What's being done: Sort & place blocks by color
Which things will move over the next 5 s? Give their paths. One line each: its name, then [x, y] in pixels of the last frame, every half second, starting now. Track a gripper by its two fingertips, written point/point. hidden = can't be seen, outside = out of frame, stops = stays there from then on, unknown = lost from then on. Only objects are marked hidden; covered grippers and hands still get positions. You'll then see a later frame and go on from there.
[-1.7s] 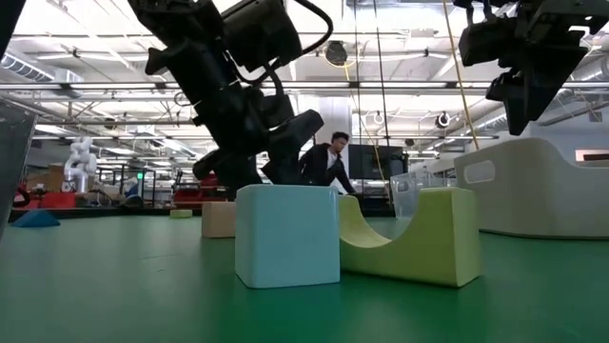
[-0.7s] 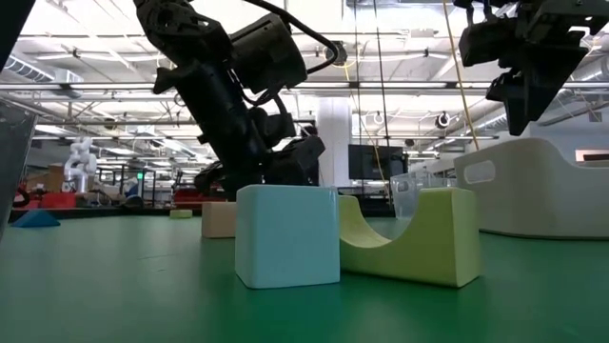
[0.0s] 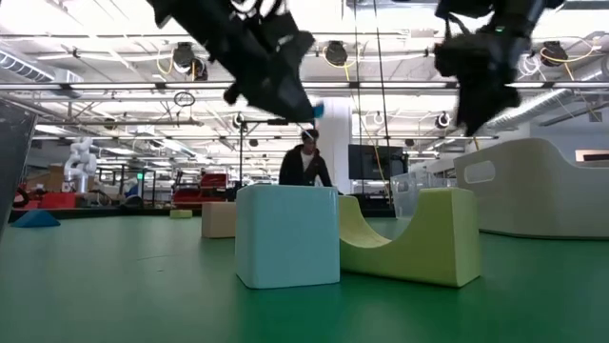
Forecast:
small blue rounded block: [315, 111] [317, 92] [319, 73] [318, 75] [318, 77] [346, 89] [446, 50] hidden hidden hidden hidden
robot's left gripper: [302, 117]/[311, 114] [307, 85]/[315, 83] [309, 81]/[317, 79] [307, 84]/[315, 82] [308, 84]/[316, 82] [295, 95]/[315, 89] [236, 146]/[255, 146] [187, 167]/[205, 170] [106, 161]/[116, 171] [96, 160]/[102, 169] [69, 153]/[73, 164]
robot's right gripper: [459, 120]/[469, 131] [359, 61]/[370, 85] [318, 55]/[327, 83] [306, 69]/[313, 94] [308, 78]/[311, 87] [335, 97]/[338, 105] [422, 30]/[424, 41] outside outside stops

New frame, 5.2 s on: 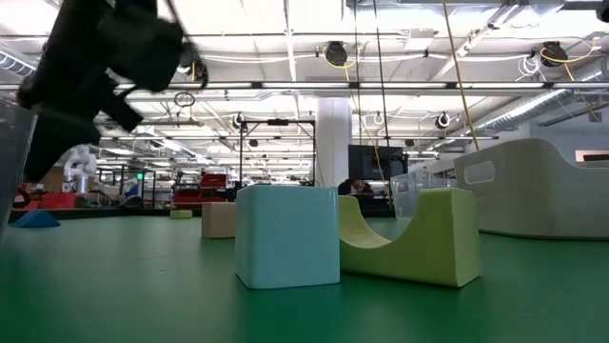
blue triangular block: [36, 219] [35, 219] [47, 219] [54, 219] [51, 219] [131, 172] [239, 55] [267, 18] [291, 12] [303, 8] [305, 6]
robot's left gripper: [24, 166]/[28, 181] [17, 214]/[26, 229] [37, 193]/[53, 206] [43, 206]/[65, 217] [39, 225]/[59, 232] [126, 179]/[140, 176] [248, 54]/[253, 37] [264, 15]/outside [292, 11]/outside [308, 26]/[308, 8] [309, 14]/outside
robot's right gripper: outside outside outside outside outside outside [427, 15]/[416, 52] [333, 19]/[340, 32] outside/[315, 7] outside/[311, 6] outside/[310, 9]

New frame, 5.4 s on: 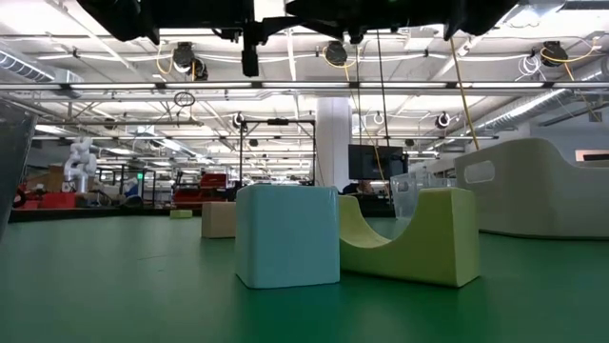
robot's left gripper: [311, 14]/outside [311, 18]/outside [309, 46]/[311, 8] [298, 86]/[307, 54] [289, 112]/[302, 82] [285, 119]/[299, 91] [283, 121]/[295, 90] [250, 141]/[255, 108] [215, 149]/[216, 112] [198, 141]/[189, 117] [167, 132]/[161, 116]
robot's right gripper: [289, 8]/[297, 21] [290, 10]/[295, 18] [320, 24]/[324, 31] [424, 34]/[426, 54] outside outside outside outside [402, 47]/[392, 67] [296, 94]/[301, 107] [262, 130]/[261, 147]

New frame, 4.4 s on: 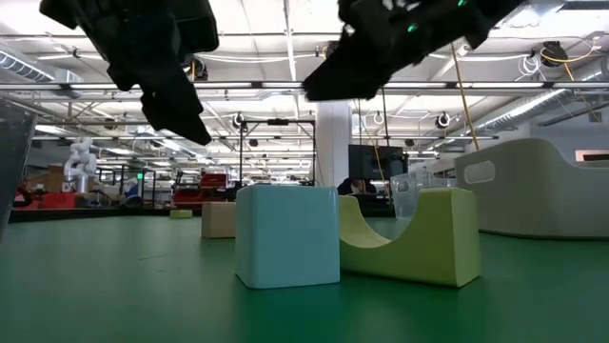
tan rectangular block: [231, 220] [231, 220] [231, 220] [230, 220] [245, 201] [286, 157] [349, 118] [499, 105] [573, 131] hidden hidden
robot's left gripper: [208, 141]/[200, 113] [165, 134]/[158, 118] [165, 133]/[163, 117] [167, 132]/[168, 115] [186, 120]/[198, 99] [207, 100]/[223, 72] [206, 101]/[223, 73] [208, 103]/[226, 76] [208, 103]/[226, 75] [208, 103]/[226, 75] [213, 110]/[233, 85]
robot's right gripper: [306, 80]/[310, 93] [266, 127]/[267, 142] [239, 151]/[233, 166] [244, 188]/[238, 192] [245, 206]/[246, 210] [253, 174]/[256, 183] [369, 87]/[366, 102] [531, 60]/[524, 75] [583, 69]/[572, 83] [604, 90]/[581, 110] [371, 92]/[386, 109]

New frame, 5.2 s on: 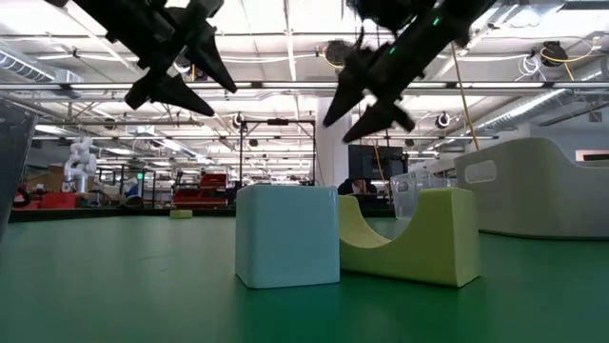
robot's left gripper: [216, 114]/[237, 92] [218, 121]/[238, 106] [216, 126]/[236, 115] [217, 129]/[236, 117] [217, 128]/[236, 118] [217, 128]/[236, 118] [217, 129]/[236, 118] [233, 119]/[245, 105] [276, 63]/[286, 28] [291, 63]/[300, 25] [290, 66]/[299, 30]
robot's right gripper: [329, 123]/[347, 139] [325, 200]/[346, 210] [321, 217]/[342, 224] [305, 198]/[326, 209] [312, 205]/[332, 212] [308, 219]/[329, 225] [318, 231]/[327, 231] [301, 154]/[306, 158] [321, 67]/[323, 67] [380, 53]/[380, 60] outside

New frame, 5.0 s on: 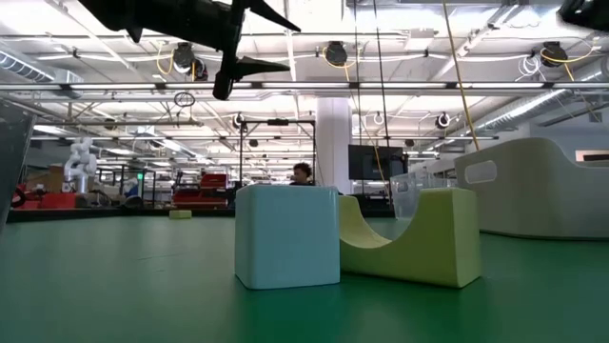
robot's left gripper: [290, 66]/[299, 30] [287, 76]/[297, 41] [282, 88]/[294, 55] [281, 90]/[294, 58] [281, 90]/[293, 59] [281, 90]/[293, 60] [246, 130]/[264, 118] [169, 171]/[191, 171] [169, 204]/[192, 201] stops
robot's right gripper: outside outside outside outside outside outside outside [377, 72]/[385, 93] [368, 85]/[377, 100] stops

